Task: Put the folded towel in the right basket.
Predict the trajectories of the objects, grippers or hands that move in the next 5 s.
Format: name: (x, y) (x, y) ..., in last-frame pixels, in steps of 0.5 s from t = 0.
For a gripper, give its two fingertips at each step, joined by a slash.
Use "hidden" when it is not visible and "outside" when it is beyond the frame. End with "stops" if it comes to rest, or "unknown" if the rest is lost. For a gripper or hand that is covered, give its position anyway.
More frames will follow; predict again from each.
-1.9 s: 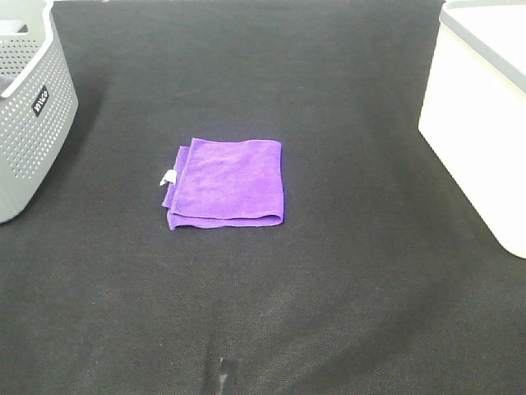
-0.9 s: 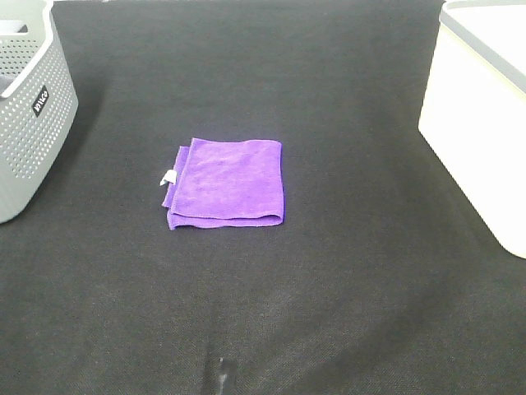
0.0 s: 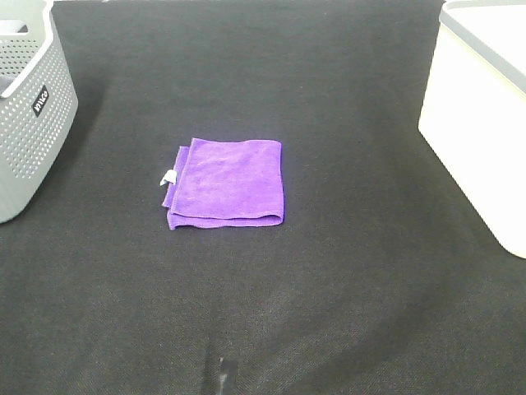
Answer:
black robot gripper: outside outside outside outside outside (362, 4)/(415, 39) (265, 109)/(330, 138) (253, 136)/(308, 159) (248, 152)/(299, 172) (233, 167)/(280, 179) (213, 166)/(251, 167)

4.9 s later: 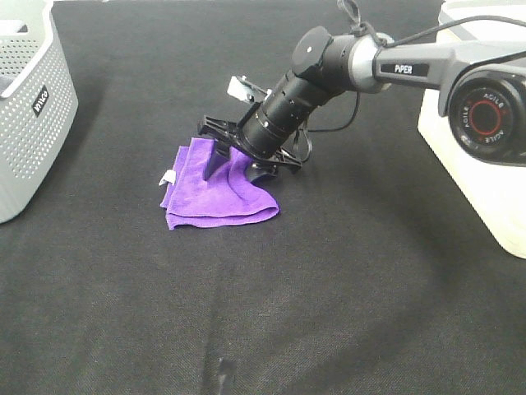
folded purple towel: (217, 186) (243, 149) (350, 81) (503, 4) hidden hidden hidden hidden hidden hidden hidden
black robot gripper: (205, 179)/(249, 179) (234, 133)/(256, 134) (251, 105)/(260, 107) outside outside outside outside outside outside outside outside

